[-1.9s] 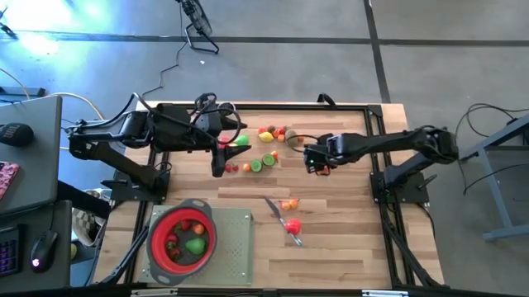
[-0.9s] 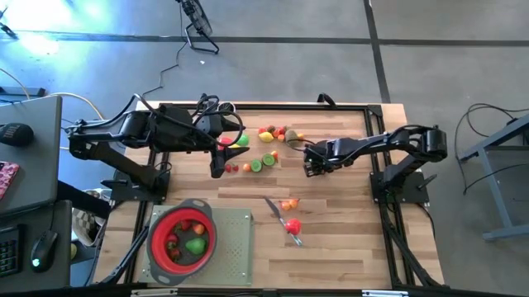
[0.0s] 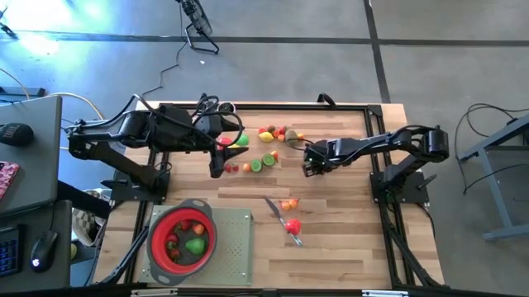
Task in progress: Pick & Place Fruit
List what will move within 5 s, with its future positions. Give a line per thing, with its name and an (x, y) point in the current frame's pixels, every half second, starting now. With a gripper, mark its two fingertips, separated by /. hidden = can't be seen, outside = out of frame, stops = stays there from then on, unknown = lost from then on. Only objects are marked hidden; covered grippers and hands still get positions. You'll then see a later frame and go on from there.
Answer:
yellow-red cherry: hidden hidden (294, 141) (298, 121) (306, 116) (308, 124) (307, 128) (304, 131) (299, 132) (295, 133) (295, 135)
robot's left gripper: (243, 128)/(247, 147) (212, 110)/(215, 129) (199, 103)/(202, 123) (209, 109)/(212, 128) (228, 118)/(231, 137) (258, 120)/(261, 138) (280, 126)/(279, 142) (296, 135)/(294, 151) (297, 134)/(295, 151) stops
robot's right gripper: (317, 168)/(322, 166) (302, 161)/(306, 159) (288, 140)/(288, 137) (294, 119)/(293, 115) (304, 115)/(302, 110) (306, 129)/(303, 121) (304, 133)/(301, 126) (302, 135)/(299, 127) (294, 136)/(292, 129) (292, 137)/(290, 130) (291, 139)/(289, 132)

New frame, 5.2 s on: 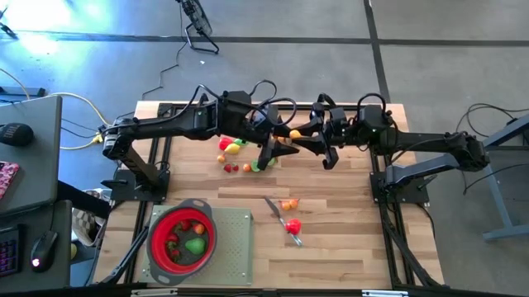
yellow-red cherry: (295, 135) (295, 137) (295, 137) (295, 137) (294, 137) (286, 141) (246, 155) (207, 170) (188, 188) (183, 208) (180, 226)
robot's left gripper: (300, 138)/(299, 150) (300, 140)/(299, 147) (300, 141)/(299, 146) (300, 141)/(299, 146) (299, 141)/(299, 146) (294, 142)/(293, 146) (253, 143)/(252, 147) (199, 171)/(198, 175) (179, 196)/(179, 200) (175, 219)/(175, 223) (174, 232)/(176, 235)
robot's right gripper: (291, 139)/(289, 132) (291, 141)/(289, 135) (290, 142)/(288, 136) (290, 143)/(288, 136) (292, 148)/(288, 135) (324, 136)/(319, 118) (316, 137)/(312, 121) (304, 131)/(304, 116) (305, 123)/(306, 109) (306, 116)/(308, 103) (308, 108)/(311, 95)

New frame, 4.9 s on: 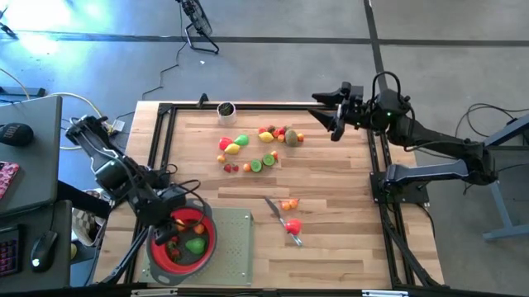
yellow-red cherry: (179, 224) (181, 230) (182, 236) (183, 241) stops
robot's left gripper: (175, 231)/(177, 234) (170, 233)/(173, 239) (168, 235)/(171, 242) (170, 242)/(171, 244) (176, 243)/(175, 245) (201, 200)/(200, 203) (209, 174)/(209, 177) (210, 163)/(210, 166) (221, 137)/(221, 140) (222, 120)/(223, 123) (238, 119)/(239, 121)

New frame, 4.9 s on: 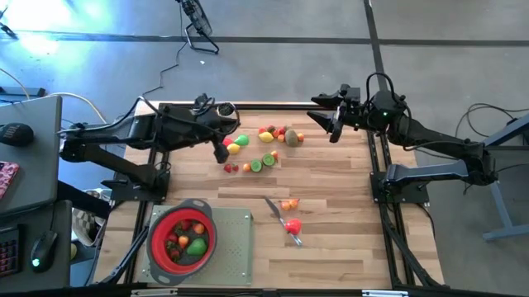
robot's left gripper: (239, 121)/(240, 123) (219, 110)/(220, 112) (209, 118)/(210, 119) (208, 119)/(209, 120) (210, 120)/(211, 122) stops
robot's right gripper: (307, 112)/(310, 99) (306, 114)/(312, 103) (289, 126)/(295, 117) (269, 153)/(274, 144) (266, 174)/(266, 161) (262, 166)/(265, 153) (261, 170)/(264, 157) stops

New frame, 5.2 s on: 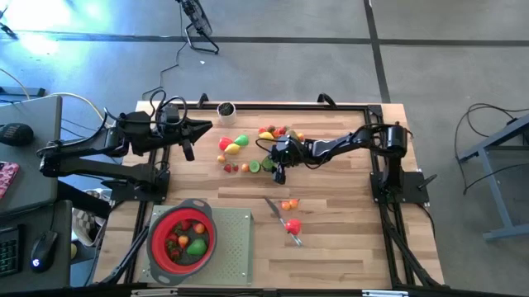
kiwi half: (268, 163) (268, 152) (276, 136) (281, 130) hidden hidden (317, 160) (322, 158) (329, 160) (335, 163) (336, 163)
robot's right gripper: (264, 169)/(266, 159) (261, 159)/(263, 148) (272, 137)/(275, 125) (274, 138)/(278, 126) (278, 142)/(279, 139) (307, 116)/(308, 116) (324, 137)/(324, 137) (317, 150)/(317, 150) (316, 154)/(316, 154) (317, 151)/(317, 151) (320, 151)/(324, 149)

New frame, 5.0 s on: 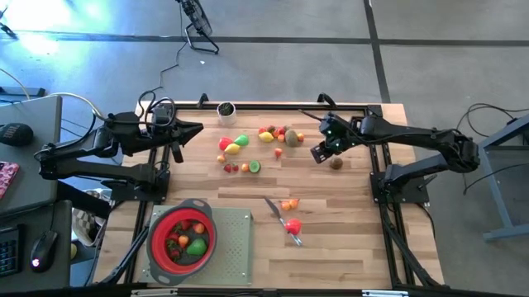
kiwi half: (336, 163) (336, 163) (336, 163) (336, 163) (336, 163) hidden hidden (308, 148) (303, 142) (288, 142) (257, 160)
robot's left gripper: (203, 125)/(203, 126) (203, 126)/(203, 127) (203, 125)/(203, 127) (203, 125)/(203, 127) (203, 125)/(203, 127) (203, 125)/(203, 127) (203, 125)/(203, 127) (201, 124)/(202, 126) (186, 120)/(187, 121) (184, 119)/(184, 121) (186, 131)/(186, 132)
robot's right gripper: (319, 152)/(322, 150) (320, 146)/(336, 141) (323, 157)/(340, 153) (328, 164)/(346, 163) (329, 162)/(344, 162) (331, 161)/(342, 162) (329, 161)/(339, 161) (308, 150)/(314, 150) (298, 138)/(298, 135) (287, 143)/(286, 135) (254, 166)/(253, 154)

